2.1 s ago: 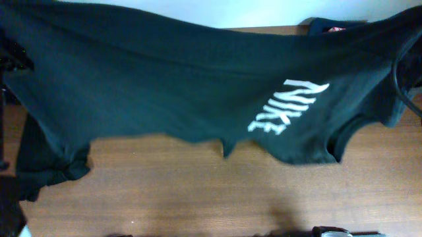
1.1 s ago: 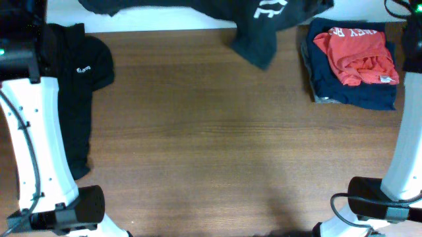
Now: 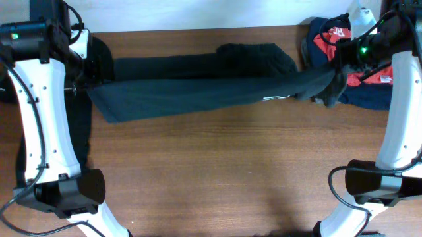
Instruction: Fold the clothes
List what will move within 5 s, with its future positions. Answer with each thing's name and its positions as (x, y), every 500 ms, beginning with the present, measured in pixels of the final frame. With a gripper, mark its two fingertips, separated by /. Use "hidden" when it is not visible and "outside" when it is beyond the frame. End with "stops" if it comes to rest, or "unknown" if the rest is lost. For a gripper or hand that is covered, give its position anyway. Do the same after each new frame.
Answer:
dark green Nike T-shirt: (214, 80) (211, 84) (212, 104) (212, 105) (212, 104) (211, 100) stops
robot's left gripper: (94, 85)/(94, 85) (94, 106)/(94, 106) (112, 139)/(112, 139) (111, 152)/(112, 152) (110, 132)/(111, 132) (105, 122)/(106, 122) (107, 120)/(107, 120) (99, 122)/(123, 114) (85, 93)/(115, 84) (99, 102)/(133, 99) (99, 99)/(133, 96)
robot's right gripper: (332, 64)/(332, 64) (333, 92)/(333, 92) (318, 139)/(319, 139) (311, 149)/(312, 149) (311, 120)/(311, 120) (304, 103)/(304, 103) (289, 100)/(290, 100) (283, 96)/(296, 96) (294, 71)/(313, 70) (299, 86)/(320, 85) (305, 93)/(327, 91)

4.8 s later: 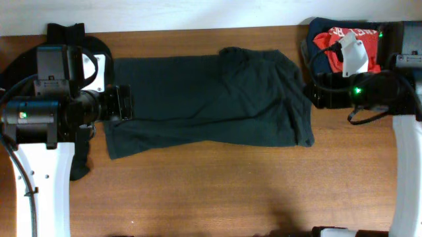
robot's left gripper: (99, 104)/(133, 101) (110, 79)/(143, 77) (99, 45)/(131, 41) (114, 52)/(141, 49) (120, 62)/(143, 58) (122, 58)/(145, 54) (133, 61)/(135, 60) (136, 70)/(136, 70) (156, 73)/(156, 73) (148, 82)/(148, 82) (148, 87)/(148, 87)
robot's right gripper: (304, 91)/(325, 89) (304, 90)/(328, 88) (279, 50)/(303, 45) (264, 53)/(287, 49) (265, 58)/(287, 54) (265, 60)/(288, 56) (265, 59)/(287, 55) (260, 41)/(282, 37) (257, 45)/(277, 43) (261, 43)/(279, 43) (257, 46)/(275, 45)

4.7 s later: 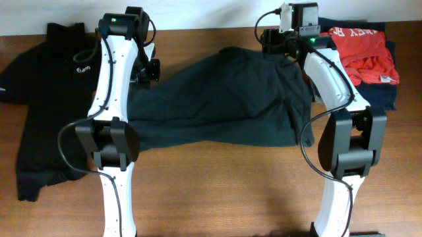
dark green Nike T-shirt: (215, 104) (215, 104) (215, 104) (215, 103) (214, 102) (210, 105) (206, 118) stops
robot's left gripper: (148, 86)/(148, 86) (148, 87)/(148, 87) (149, 87)/(149, 87) (148, 87)/(148, 87) (140, 80)/(140, 80) (119, 82)/(119, 82) (128, 119)/(128, 119) (130, 125)/(130, 125) (125, 107)/(125, 107) (125, 106)/(125, 106) (125, 98)/(125, 98)
robot's right gripper: (261, 38)/(279, 37) (258, 47)/(276, 46) (267, 51)/(284, 52) (271, 51)/(279, 52) (280, 28)/(281, 28) (301, 57)/(301, 57) (292, 96)/(292, 96) (297, 101)/(300, 101) (284, 74)/(300, 75) (278, 84)/(289, 85) (284, 72)/(285, 72)

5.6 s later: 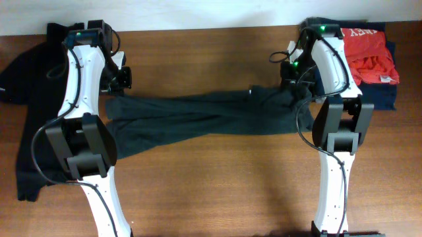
dark green Nike T-shirt: (206, 117) (203, 100) (201, 84) (208, 97) (204, 105) stops
robot's left gripper: (123, 93)/(123, 93) (122, 85)/(122, 85) (113, 39)/(113, 39) (117, 68)/(117, 68) (118, 80)/(118, 80) (126, 107)/(126, 107) (108, 105)/(138, 102) (101, 96)/(131, 92) (109, 109)/(137, 105) (105, 116)/(131, 114) (120, 115)/(121, 115)
robot's right gripper: (280, 89)/(286, 90) (284, 67)/(285, 67) (288, 25)/(289, 25) (288, 46)/(289, 46) (267, 86)/(267, 86) (276, 95)/(277, 95) (280, 88)/(291, 89) (286, 77)/(302, 79) stops

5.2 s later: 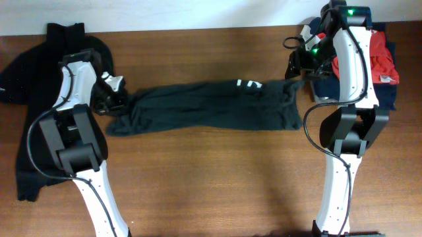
dark green Nike T-shirt: (206, 107) (226, 103) (212, 100) (191, 102) (204, 103) (215, 103) stops
robot's left gripper: (126, 113)/(127, 113) (156, 92)/(157, 92) (127, 84)/(129, 84) (118, 85)/(119, 85) (169, 76)/(171, 76) (185, 84)/(209, 93) (172, 84)/(198, 90) (179, 96)/(188, 98) (207, 103)/(207, 103) (200, 97)/(226, 107) (162, 75)/(191, 83)
robot's right gripper: (286, 77)/(302, 79) (286, 77)/(302, 79) (285, 77)/(302, 79) (284, 77)/(301, 79) (280, 78)/(296, 79) (280, 78)/(296, 79) (280, 78)/(296, 79) (280, 78)/(296, 79) (280, 77)/(296, 79) (278, 78)/(294, 81) (259, 100)/(279, 103)

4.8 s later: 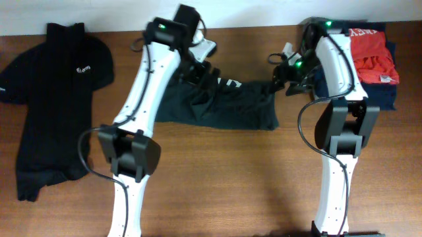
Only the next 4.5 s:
dark green Nike T-shirt: (215, 103) (215, 103) (213, 103) (247, 99) (222, 96) (200, 100) (192, 101) stops
robot's left gripper: (186, 76)/(213, 86) (137, 76)/(167, 80) (133, 75)/(163, 79) (133, 74)/(163, 78) (134, 73)/(164, 77) (124, 67)/(154, 68) (84, 46)/(117, 41) stops
robot's right gripper: (268, 93)/(284, 95) (256, 106)/(276, 109) (263, 106)/(263, 106) (294, 91)/(294, 91) (233, 75)/(233, 75) (188, 86)/(188, 86) (178, 98)/(180, 96) (157, 114)/(174, 98) (178, 76)/(197, 65) (170, 88)/(182, 81)

